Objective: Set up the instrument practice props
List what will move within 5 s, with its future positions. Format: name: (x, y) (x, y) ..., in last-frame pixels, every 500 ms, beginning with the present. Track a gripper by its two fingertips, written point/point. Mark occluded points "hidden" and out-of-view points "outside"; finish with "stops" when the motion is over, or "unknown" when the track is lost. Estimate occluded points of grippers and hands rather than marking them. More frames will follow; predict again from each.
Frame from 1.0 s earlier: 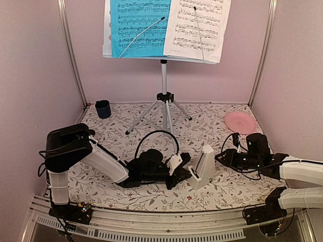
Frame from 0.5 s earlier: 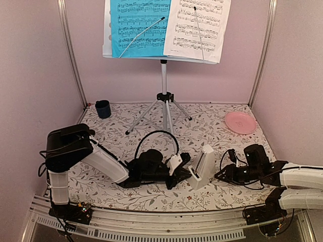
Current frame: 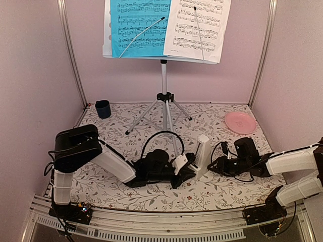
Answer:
white metronome: (200, 158) (195, 153) (192, 150) stops
robot's left gripper: (194, 173)/(195, 175) (201, 166)/(203, 169) (181, 153)/(185, 160) (173, 150)/(178, 157) stops
robot's right gripper: (208, 167)/(212, 169) (203, 143)/(208, 145) (204, 138)/(214, 140) (190, 142)/(203, 143) (196, 140)/(202, 141) (195, 142)/(206, 143) (190, 145)/(204, 145) (190, 140)/(204, 141) (189, 138)/(202, 138) (194, 140)/(206, 141) (212, 145)/(222, 147)

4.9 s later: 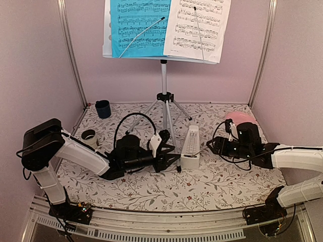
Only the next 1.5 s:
robot's left gripper: (174, 148)/(179, 156) (163, 140)/(169, 147) (127, 102)/(140, 106) (101, 116)/(115, 111)
robot's right gripper: (208, 143)/(218, 145) (223, 129)/(234, 133) (225, 106)/(237, 111) (221, 113)/(232, 116)

